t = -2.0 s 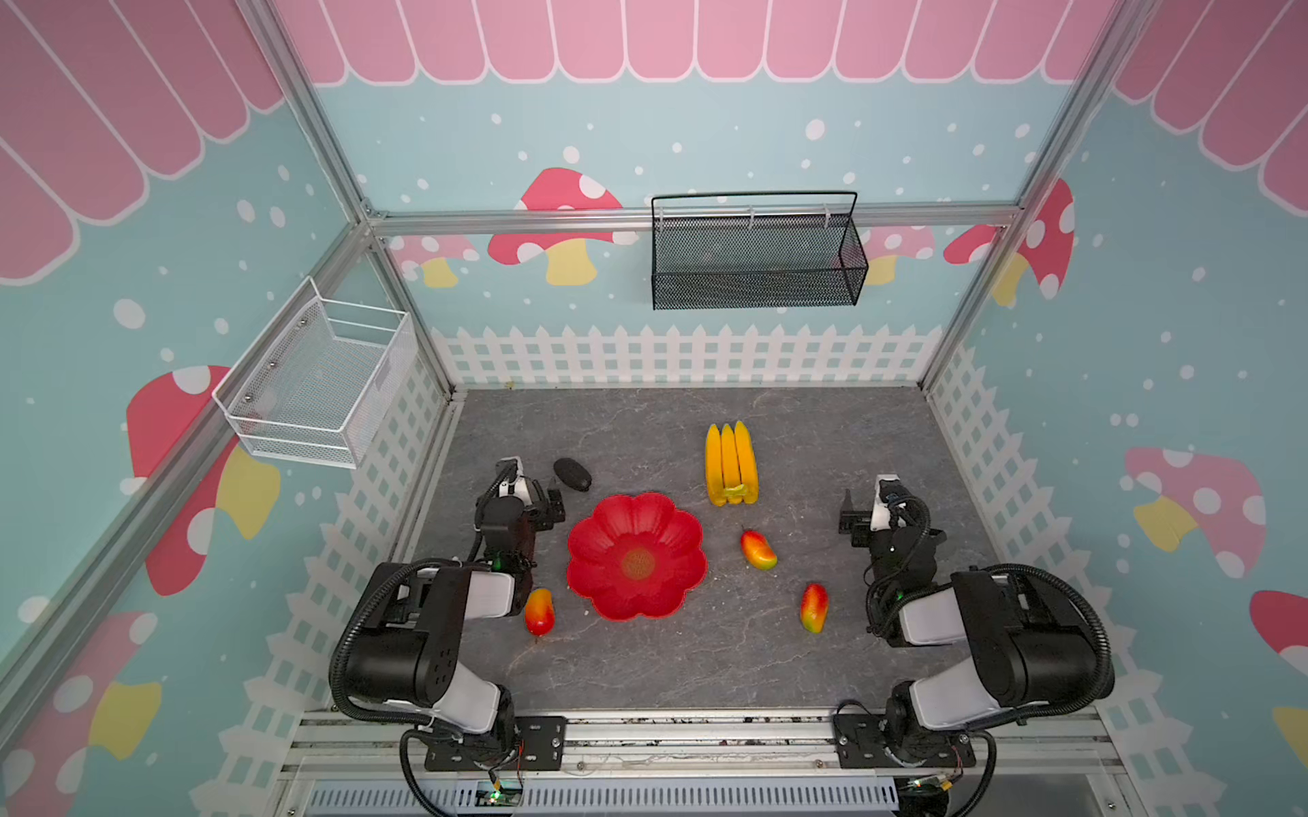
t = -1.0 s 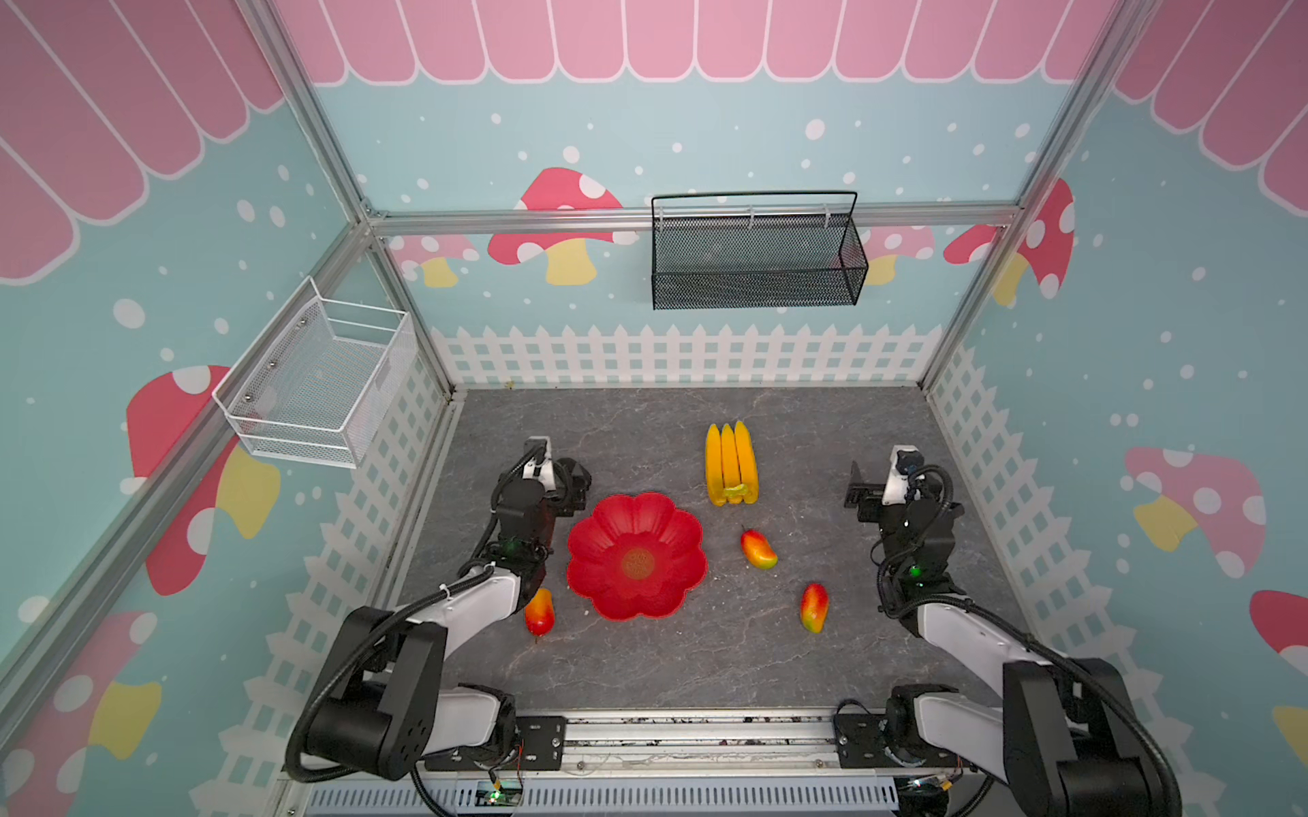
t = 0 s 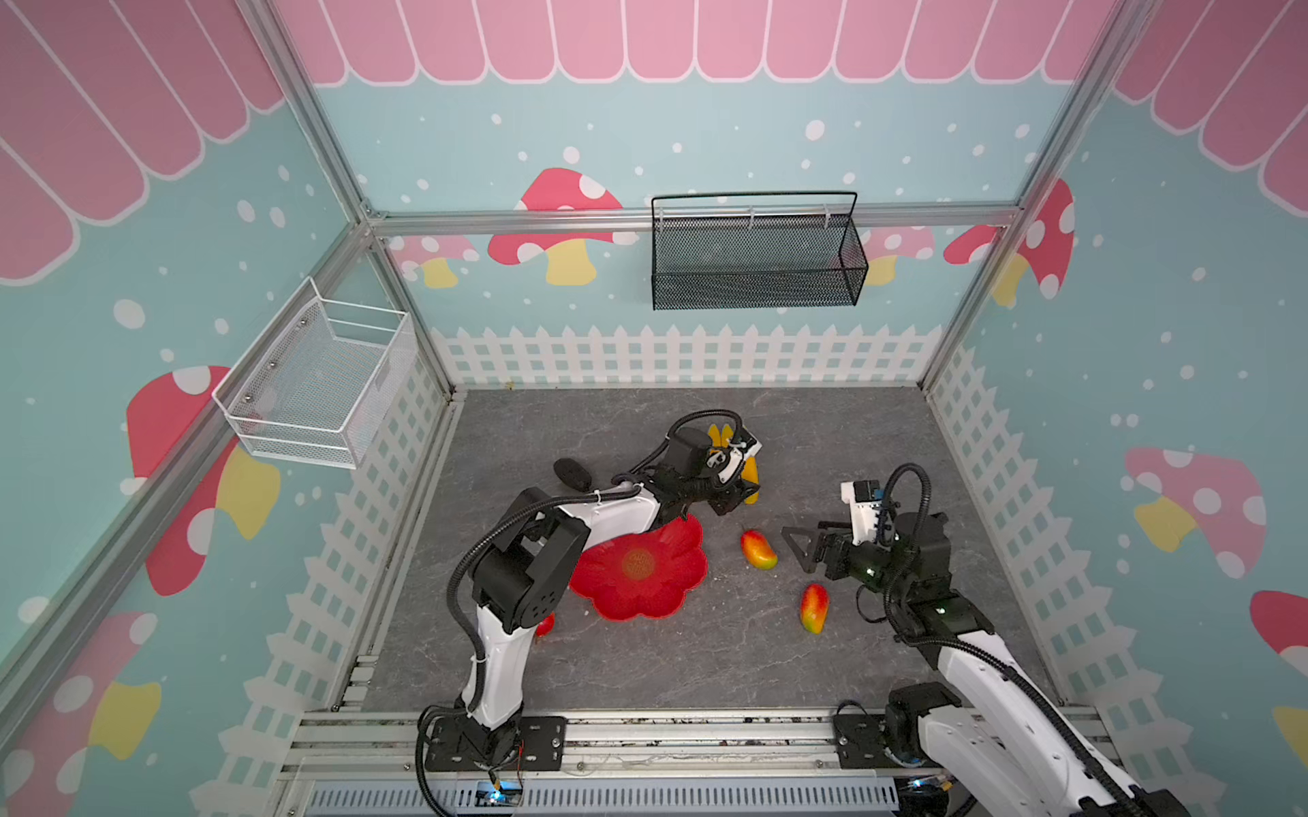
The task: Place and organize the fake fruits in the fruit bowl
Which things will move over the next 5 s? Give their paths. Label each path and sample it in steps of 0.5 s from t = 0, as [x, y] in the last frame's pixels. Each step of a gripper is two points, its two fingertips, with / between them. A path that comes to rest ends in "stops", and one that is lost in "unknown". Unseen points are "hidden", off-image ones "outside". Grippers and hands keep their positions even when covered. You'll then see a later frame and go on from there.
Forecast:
yellow banana bunch: [730, 464] [732, 458] [726, 441] [652, 490] [621, 554] stops
dark avocado: [572, 474] [572, 474] [572, 474] [572, 474] [572, 474] [572, 474] [572, 474] [572, 474] [569, 480] [573, 537] [582, 573]
robot's left gripper: [744, 470]/[758, 488] [749, 478]/[754, 485] [753, 463]/[754, 466] [684, 498]/[687, 500] [668, 539]/[670, 540] [660, 524]/[687, 536] [555, 445]/[585, 435] [558, 470]/[585, 457] [564, 474]/[581, 464] [565, 527]/[586, 518] [569, 571]/[590, 562]
robot's right gripper: [784, 530]/[818, 525] [782, 530]/[816, 526] [782, 529]/[817, 524] [737, 545]/[764, 527] [706, 560]/[732, 535] [705, 561]/[731, 537] [656, 536]/[683, 501] [653, 556]/[680, 519] [662, 564]/[690, 527] [672, 577]/[697, 538] [677, 589]/[701, 548]

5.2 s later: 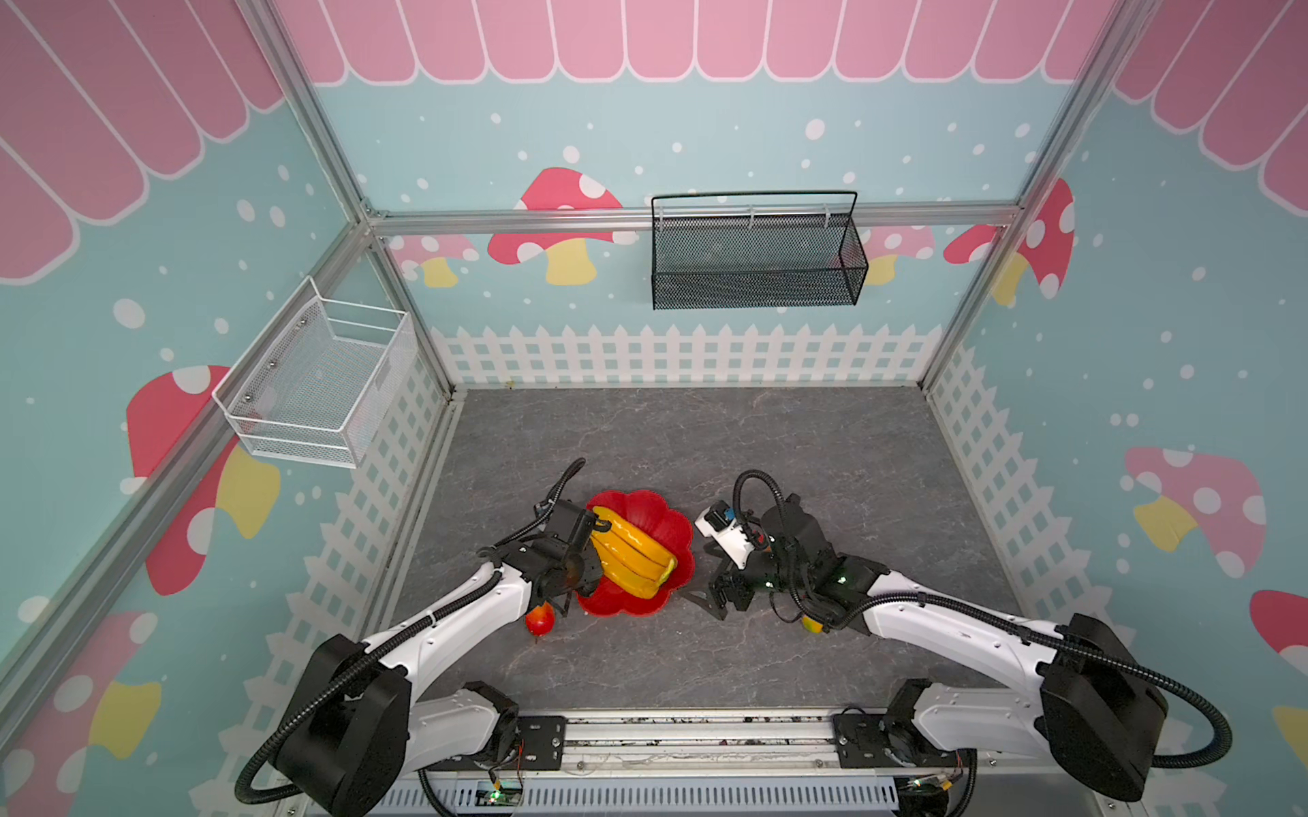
red-yellow mango: hidden hidden [758, 547] [746, 541] [699, 527] [674, 528] stops
robot's left gripper: [571, 570]/[593, 560] [564, 564]/[610, 545] [638, 534]/[685, 548] [637, 529]/[686, 546] [619, 522]/[669, 533] [608, 526]/[659, 534] [586, 528]/[639, 528] [508, 615]/[556, 589] [513, 625]/[555, 599] [524, 622]/[552, 605] [532, 565]/[556, 554]
robot's right gripper: [679, 590]/[704, 551] [714, 552]/[754, 533] [730, 562]/[769, 550] [740, 553]/[760, 546] [672, 531]/[691, 519] [658, 534]/[680, 523] [654, 540]/[686, 524] [644, 560]/[680, 525] [656, 618]/[682, 576] stops

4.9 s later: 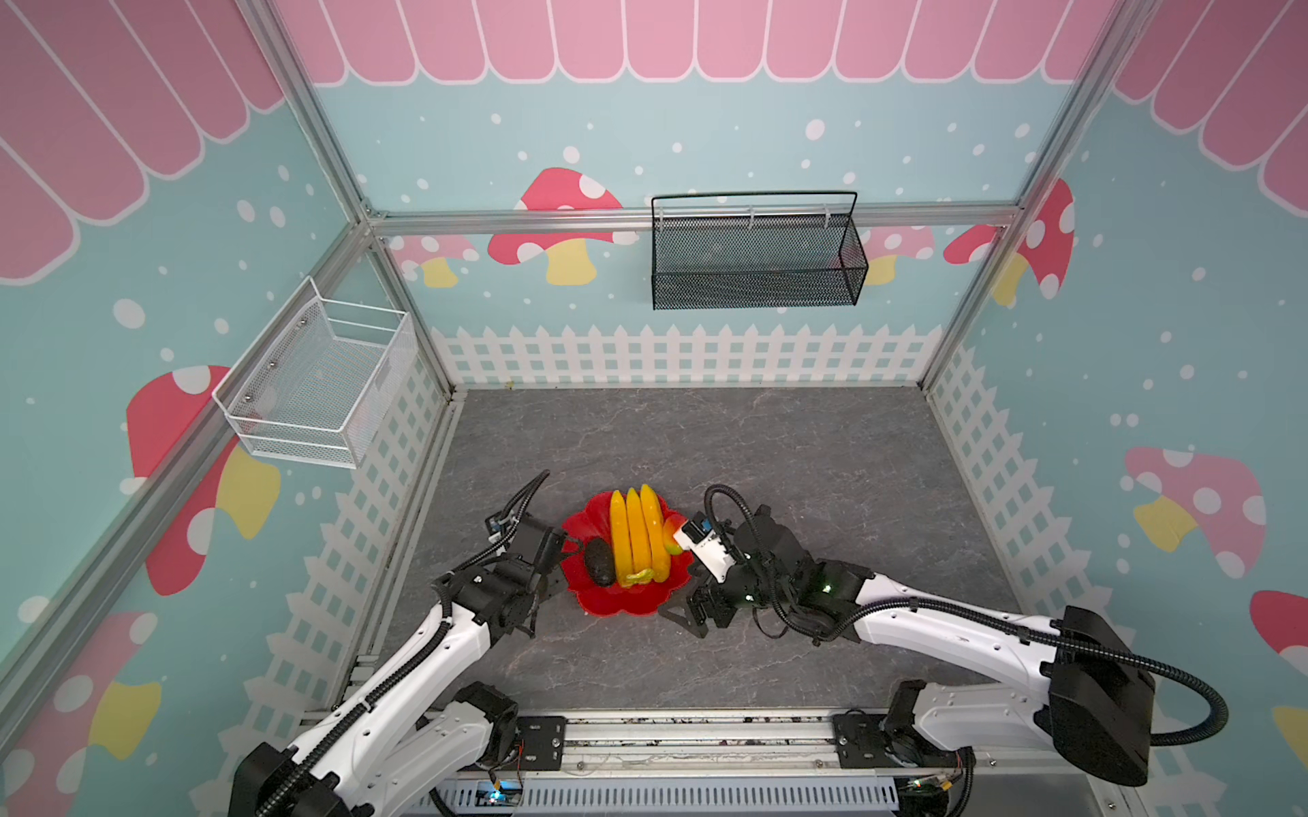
red-yellow mango: hidden hidden hidden hidden [813, 607] hidden hidden [676, 558] stops
robot's left gripper: [527, 580]/[550, 568] [583, 508]/[608, 506] [592, 508]/[617, 508] [584, 515]/[615, 516] [642, 518]/[689, 540] [691, 556]/[730, 592] [641, 526]/[689, 550] [600, 530]/[651, 542] [581, 532]/[633, 539] [575, 534]/[628, 540] [480, 539]/[539, 520]
robot's right gripper: [659, 609]/[688, 571] [662, 598]/[692, 563] [666, 593]/[697, 560] [670, 588]/[703, 558] [781, 588]/[833, 596] [800, 606]/[839, 615] [758, 551]/[781, 549] [665, 571]/[684, 557] [652, 571]/[674, 555] [652, 575]/[685, 550] [723, 498]/[770, 486]

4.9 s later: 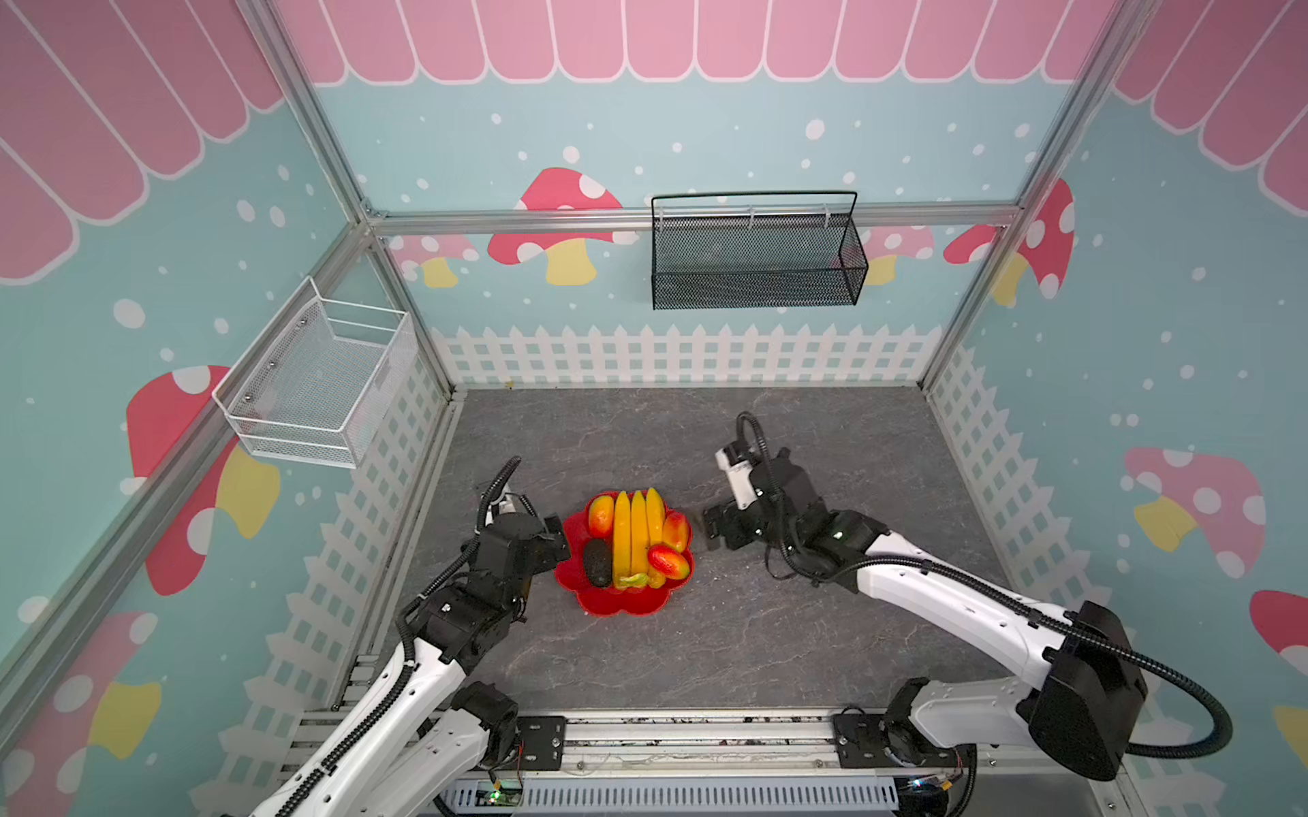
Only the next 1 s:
robot's left gripper: [496, 534]/[554, 518] [453, 553]/[507, 530] [478, 512]/[529, 496]
robot's right gripper: [692, 515]/[738, 495] [849, 496]/[903, 506] [845, 499]/[898, 498]

